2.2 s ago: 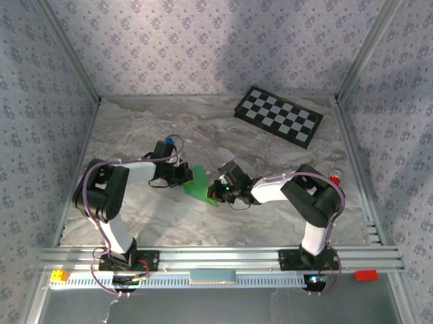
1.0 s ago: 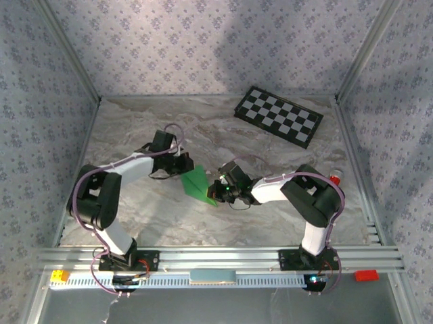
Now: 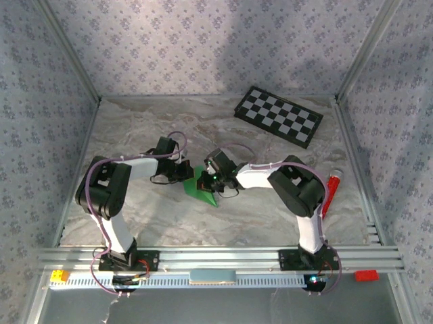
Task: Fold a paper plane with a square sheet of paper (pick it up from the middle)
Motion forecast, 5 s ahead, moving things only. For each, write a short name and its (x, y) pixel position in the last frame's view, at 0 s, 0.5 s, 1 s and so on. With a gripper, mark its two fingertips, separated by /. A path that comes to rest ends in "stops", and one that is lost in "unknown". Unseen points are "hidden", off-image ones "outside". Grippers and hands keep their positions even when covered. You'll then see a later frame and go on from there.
robot's right gripper: (198, 188)/(198, 188) (205, 193)/(205, 193) (214, 201)/(214, 201) (221, 205)/(221, 205) (205, 190)/(206, 190) (216, 203)/(216, 203) (215, 200)/(218, 202) (218, 202)/(222, 204) stops

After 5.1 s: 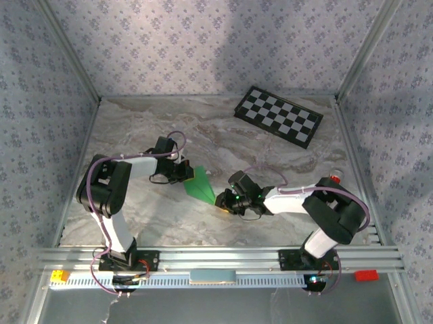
green paper sheet: (199, 184) (198, 185) (198, 185) (200, 184) (206, 183) (212, 183) (219, 184) (223, 184) (223, 184) (221, 185) (217, 186)
robot's left gripper: (194, 177)/(194, 177) (193, 177)/(193, 177) (193, 177)/(193, 177) (193, 177)/(194, 177) (185, 162)/(192, 159) (170, 155)/(180, 152) (162, 158)/(173, 154) (160, 159)/(171, 154) (173, 163)/(177, 160) (180, 166)/(183, 164) (196, 168)/(198, 167)
robot's right gripper: (216, 204)/(220, 207) (213, 201)/(217, 203) (211, 197)/(214, 199) (212, 198)/(212, 198) (223, 188)/(223, 188) (252, 181)/(252, 181) (238, 191)/(238, 191) (214, 202)/(222, 196) (230, 190)/(231, 190) (223, 195)/(223, 195) (214, 199)/(215, 199)

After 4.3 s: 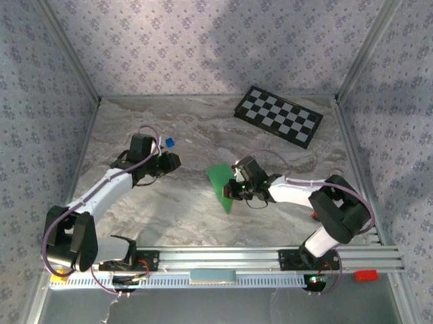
green paper sheet: (223, 184) (219, 186) (214, 187) (214, 187) (214, 188) (214, 189) (213, 189) (213, 190) (213, 190) (219, 185) (223, 181)
robot's left gripper: (177, 165)/(180, 163) (189, 167)/(191, 166) (203, 171)/(204, 170) (209, 176)/(209, 176) (209, 179)/(209, 179) (209, 180)/(209, 180) (209, 181)/(209, 181) (209, 182)/(209, 182) (209, 182)/(209, 182) (207, 172)/(211, 171) (215, 193)/(221, 195)
robot's right gripper: (224, 193)/(224, 194) (220, 198)/(220, 198) (211, 198)/(211, 198) (209, 197)/(210, 198) (224, 181)/(229, 185) (226, 188)/(231, 191) (219, 183)/(223, 186) (219, 183)/(222, 185) (221, 186)/(221, 186) (226, 183)/(227, 183) (230, 176)/(230, 177)

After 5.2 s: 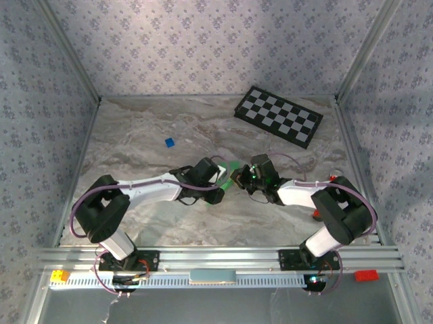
robot's left gripper: (214, 193)/(220, 196) (213, 195)/(220, 200) (213, 195)/(217, 199) (214, 196)/(216, 198) (214, 197)/(215, 197) (215, 197)/(215, 197) (219, 197)/(219, 197) stops
robot's right gripper: (230, 176)/(231, 177) (230, 176)/(231, 177) (230, 176)/(230, 177) (230, 176)/(231, 177) (230, 176)/(231, 177) (239, 174)/(242, 179) (251, 181)/(255, 186) (251, 183)/(256, 188) (241, 187)/(244, 188) (229, 182)/(230, 183) (226, 183)/(227, 184)

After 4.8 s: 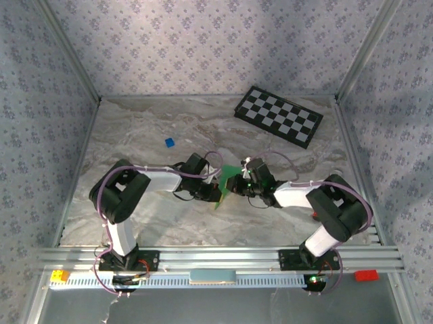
robot's left gripper: (221, 200)/(221, 200) (219, 200)/(219, 200) (218, 199)/(218, 199) (218, 199)/(218, 199) (217, 199)/(217, 199) (216, 199)/(217, 198) (213, 200)/(214, 200) (212, 201)/(212, 201) stops
robot's right gripper: (226, 184)/(227, 185) (225, 182)/(226, 183) (222, 181)/(224, 181) (220, 181)/(222, 181) stops

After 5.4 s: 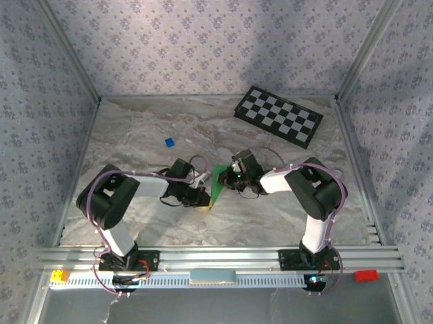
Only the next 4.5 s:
robot's left gripper: (211, 206)/(211, 206) (211, 208)/(211, 208) (209, 210)/(211, 210) (203, 206)/(205, 205) (219, 193)/(219, 193) (221, 194)/(221, 194) (217, 201)/(217, 201) (213, 209)/(213, 209) (211, 207)/(211, 207) (217, 193)/(217, 193)

